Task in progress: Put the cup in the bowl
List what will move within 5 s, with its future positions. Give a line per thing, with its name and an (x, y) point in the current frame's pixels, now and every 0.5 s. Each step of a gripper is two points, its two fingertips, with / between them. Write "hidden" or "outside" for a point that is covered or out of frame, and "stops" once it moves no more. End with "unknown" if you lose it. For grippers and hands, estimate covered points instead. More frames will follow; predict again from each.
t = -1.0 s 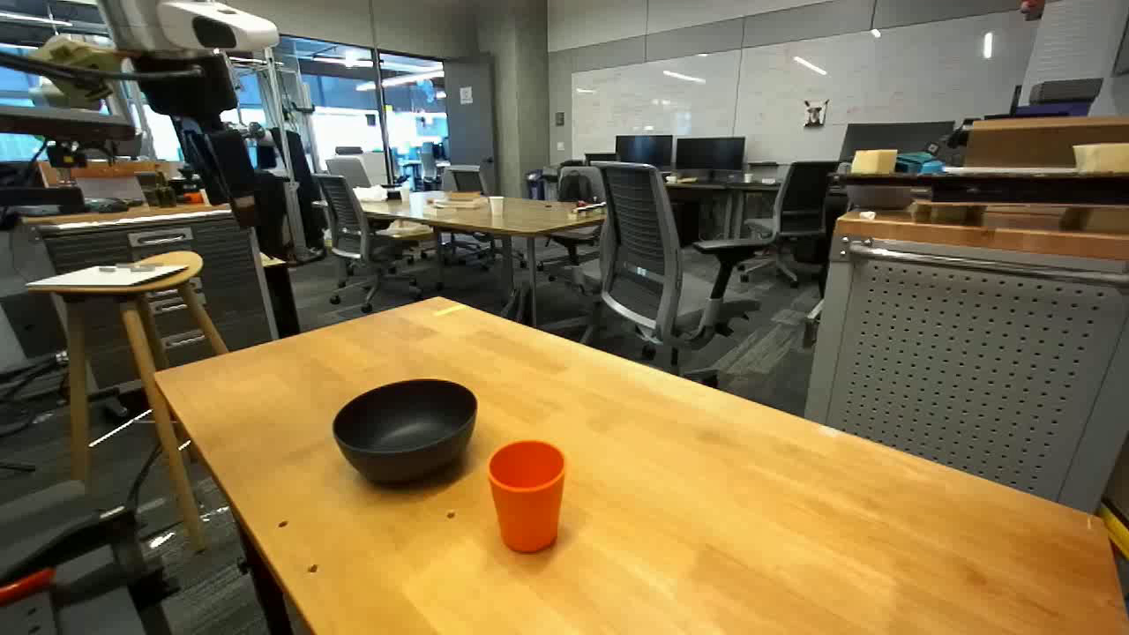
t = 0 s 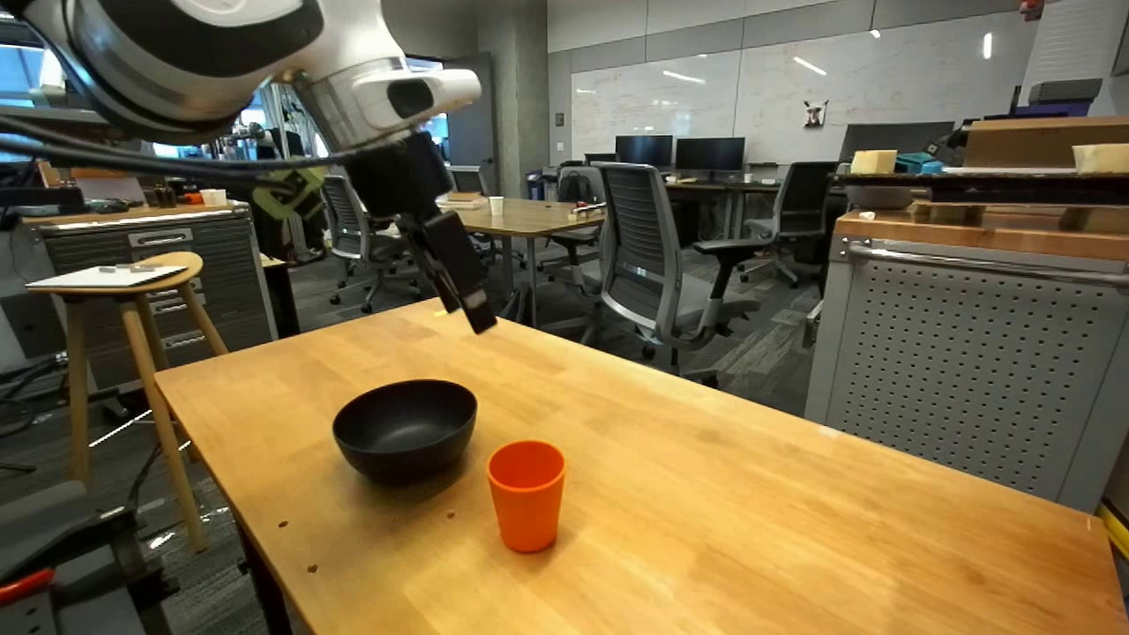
orange plastic cup: (527, 496) (527, 496) (527, 496) (527, 496) (527, 496) (523, 491) (501, 428) (419, 382) (342, 382) (350, 378) (390, 393)
gripper: (484, 325)/(456, 308) (547, 433)/(528, 399) (524, 451)/(521, 410) (566, 478)/(562, 431) (549, 498)/(552, 445) (542, 501)/(549, 455) (528, 446)/(533, 408) (442, 354)/(446, 330) (358, 373)/(362, 350) (369, 369)/(366, 346) (413, 378)/(404, 354)

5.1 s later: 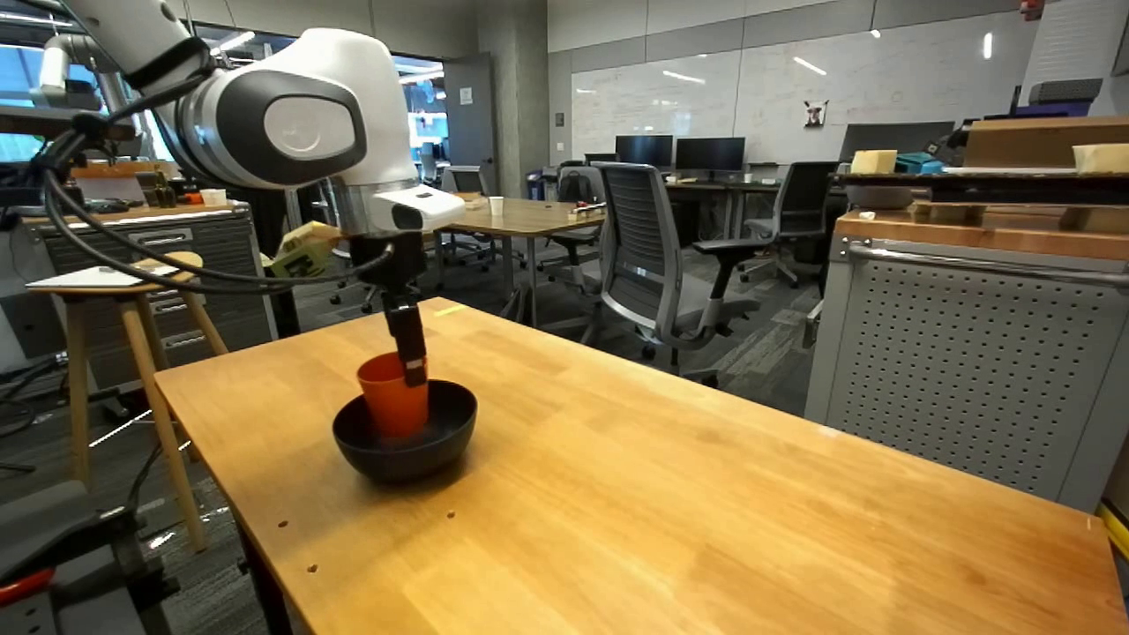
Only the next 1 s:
orange plastic cup: (395, 395) (435, 420) (425, 422)
gripper: (417, 383)/(408, 359) (424, 423)/(414, 390) (424, 411)/(414, 379)

